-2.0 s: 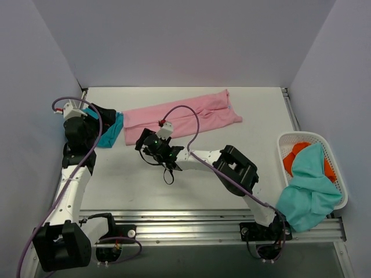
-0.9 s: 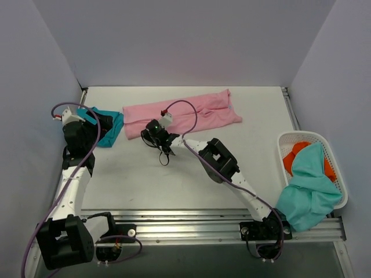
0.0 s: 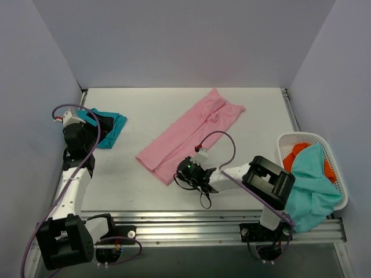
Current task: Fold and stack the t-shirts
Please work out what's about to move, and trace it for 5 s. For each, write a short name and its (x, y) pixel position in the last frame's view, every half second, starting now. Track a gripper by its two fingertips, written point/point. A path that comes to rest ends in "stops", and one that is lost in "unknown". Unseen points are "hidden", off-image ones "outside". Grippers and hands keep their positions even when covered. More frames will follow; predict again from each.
pink t-shirt: (189, 137) (194, 157) (194, 157) (194, 157) (194, 158) (193, 154) (186, 140) (181, 133) stops
robot's left gripper: (101, 129)/(112, 117) (126, 124)/(139, 115) (175, 111)/(185, 107) (196, 112)/(206, 110) (201, 115)/(206, 114) (201, 113)/(201, 113) (166, 98)/(166, 98) (163, 96)/(171, 89) (130, 105)/(141, 95) (139, 163)/(155, 157) (150, 174)/(165, 167)
robot's right gripper: (178, 170)/(178, 170) (195, 182)/(209, 190) (206, 173)/(221, 181) (214, 170)/(229, 178) (219, 172)/(234, 179) (222, 172)/(237, 179) (221, 172)/(237, 178) (218, 171)/(235, 177) (208, 151)/(226, 158) (203, 165)/(220, 169) (196, 172)/(211, 175)

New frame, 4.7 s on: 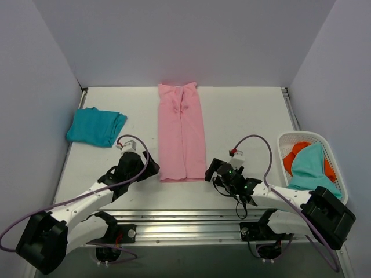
pink t-shirt: (181, 133) (181, 133) (181, 133) (181, 133) (181, 134) (180, 144) (181, 135) (180, 127) (180, 123) stops
robot's left gripper: (143, 173)/(159, 167) (152, 172)/(167, 164) (156, 174)/(171, 167) (161, 174)/(168, 171) (164, 177)/(164, 177) (159, 183)/(159, 183) (160, 167)/(160, 167) (162, 134)/(162, 134) (159, 118)/(170, 109) (139, 120)/(152, 111) (148, 155)/(159, 145)
robot's right gripper: (207, 173)/(222, 178) (193, 171)/(203, 174) (195, 172)/(202, 174) (200, 174)/(201, 174) (200, 174)/(200, 174) (199, 189)/(199, 189) (196, 158)/(196, 158) (194, 138)/(194, 138) (195, 111)/(211, 117) (206, 119)/(223, 128) (190, 147)/(206, 154)

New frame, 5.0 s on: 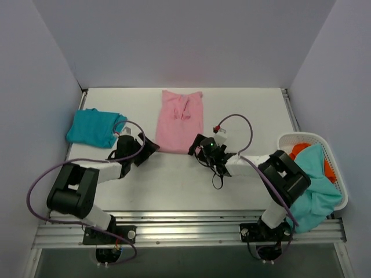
pink t-shirt: (180, 123) (179, 121) (180, 127) (184, 142) (181, 144) (179, 141) (177, 133) (174, 112) stops
robot's left gripper: (148, 156)/(159, 146) (155, 146)/(165, 136) (159, 146)/(159, 146) (162, 163)/(162, 163) (163, 146)/(164, 145) (167, 131)/(167, 131) (161, 123)/(161, 123) (153, 98)/(161, 88) (141, 93)/(148, 82) (171, 134)/(177, 120) (164, 130)/(168, 115)
robot's right gripper: (191, 148)/(206, 155) (190, 147)/(192, 148) (192, 149)/(192, 149) (197, 169)/(197, 169) (204, 152)/(204, 152) (204, 135)/(204, 135) (198, 125)/(198, 125) (207, 95)/(222, 103) (201, 90)/(218, 98) (219, 114)/(237, 123) (225, 113)/(242, 123)

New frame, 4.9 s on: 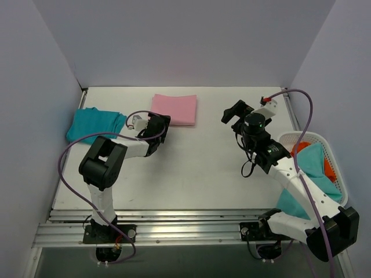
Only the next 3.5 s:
pink t-shirt: (173, 110) (174, 109) (171, 100) (136, 104) (111, 110) (102, 120) (98, 126) (98, 126)
robot's left gripper: (164, 131)/(169, 116) (162, 119)/(164, 110) (158, 104)/(158, 103) (125, 98)/(125, 98) (97, 100)/(97, 99) (76, 132)/(84, 116) (59, 123)/(66, 104) (93, 122)/(107, 109)
robot's right gripper: (226, 110)/(243, 121) (226, 113)/(243, 123) (230, 111)/(247, 122) (227, 116)/(243, 125) (222, 117)/(237, 126) (215, 119)/(231, 127) (215, 120)/(232, 128) (210, 130)/(228, 132)

